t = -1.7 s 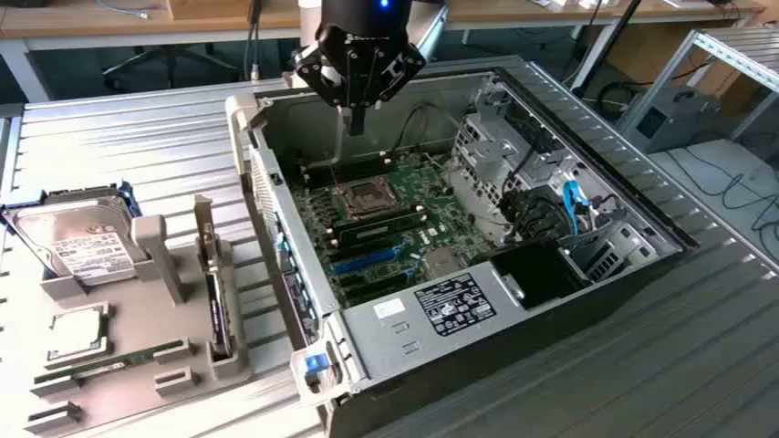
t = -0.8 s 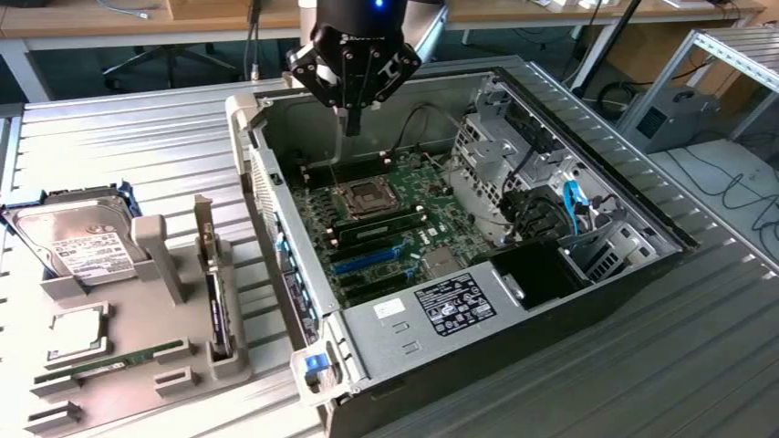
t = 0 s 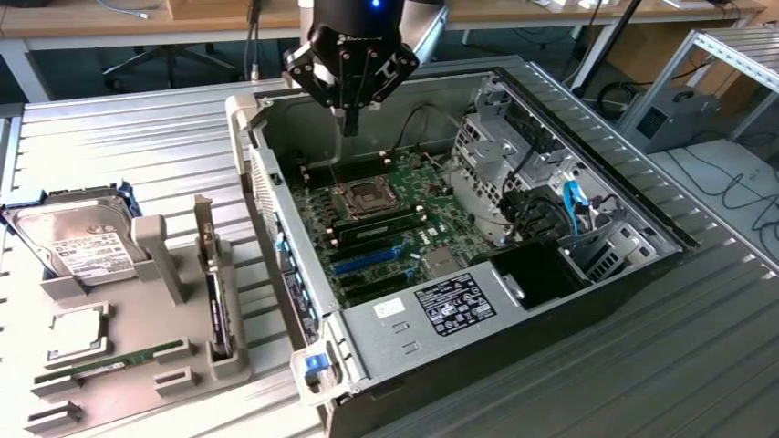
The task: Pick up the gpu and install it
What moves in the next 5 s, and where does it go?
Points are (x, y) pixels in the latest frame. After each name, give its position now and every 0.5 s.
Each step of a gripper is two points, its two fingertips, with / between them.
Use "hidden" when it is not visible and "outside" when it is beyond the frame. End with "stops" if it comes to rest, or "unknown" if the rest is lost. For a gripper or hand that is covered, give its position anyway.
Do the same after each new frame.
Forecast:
gripper: (349, 130)/(348, 130) (347, 131)/(347, 131) (345, 131)/(345, 131) (343, 131)/(342, 131) (341, 132)/(340, 132) (339, 132)/(339, 132) (337, 132)/(337, 132) (336, 132)/(335, 133) stops

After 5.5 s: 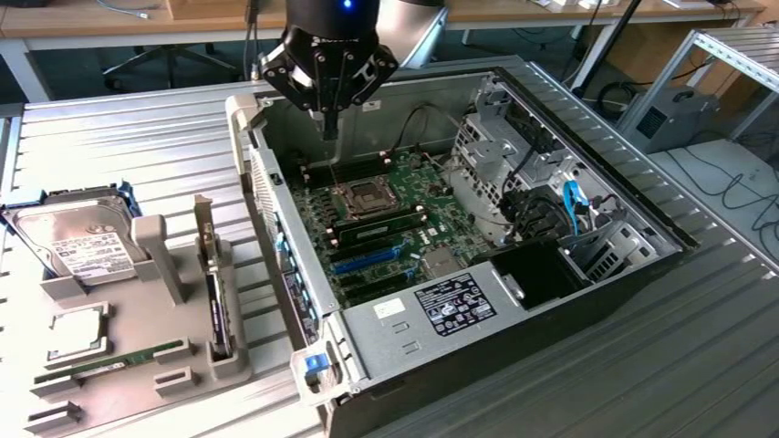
gripper: (329, 134)/(328, 134) (327, 134)/(327, 134) (325, 134)/(325, 135) (324, 135)/(323, 135) (322, 135)/(321, 135) (320, 135)/(320, 136) (319, 136)/(318, 136) stops

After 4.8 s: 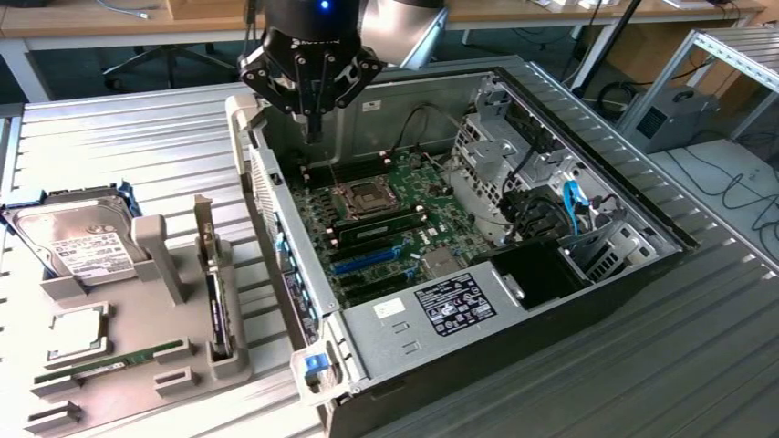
gripper: (314, 137)/(313, 137) (312, 137)/(312, 137) (311, 138)/(310, 138) (309, 138)/(309, 138) (308, 138)/(307, 138) (306, 139)/(306, 139) (304, 139)/(303, 139) (303, 139)/(302, 140) stops

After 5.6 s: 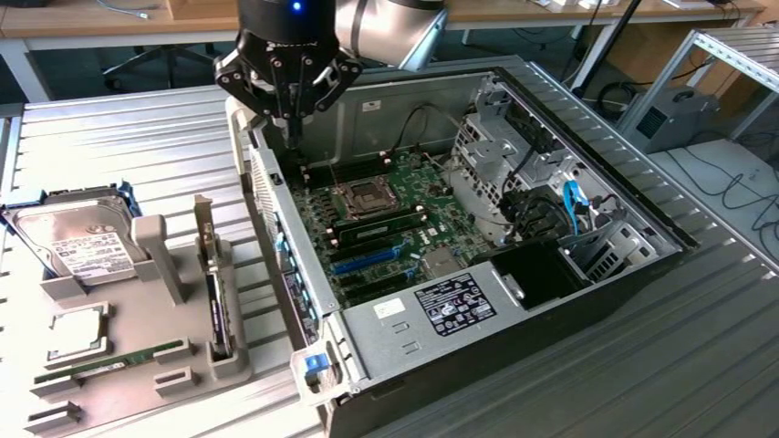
gripper: (295, 141)/(294, 141) (293, 141)/(292, 141) (291, 142)/(291, 142) (289, 142)/(289, 142) (288, 142)/(287, 142) (285, 143)/(285, 143) (284, 143)/(283, 143) (282, 144)/(281, 144) (280, 144)/(279, 144) stops

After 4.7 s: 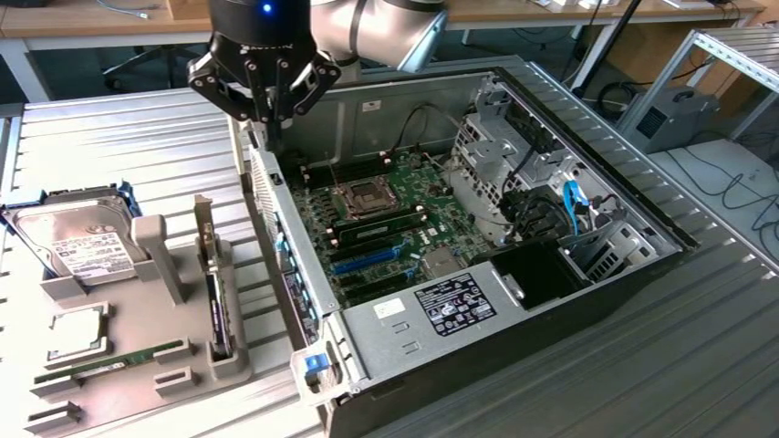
gripper: (276, 145)/(275, 145) (273, 145)/(273, 145) (271, 146)/(271, 146) (267, 146)/(267, 147) (259, 148)/(258, 148) (255, 149)/(254, 149) (251, 149)/(250, 150) (248, 150)/(247, 150) (245, 150)/(244, 151) (242, 151)/(241, 151) (238, 152)/(237, 152)

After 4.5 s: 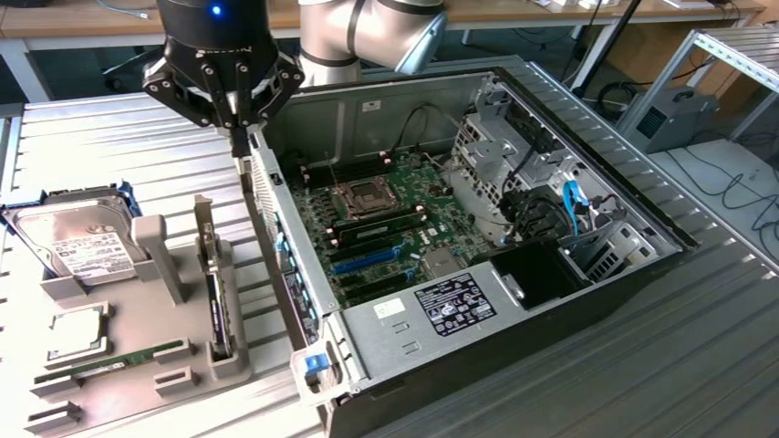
gripper: (242, 151)/(241, 151) (238, 152)/(237, 152) (231, 153)/(230, 153) (225, 154)/(225, 154) (224, 154)/(224, 154) (225, 155)/(224, 155) (225, 157)/(225, 157) (227, 161)/(226, 161) (227, 164)/(227, 164) stops

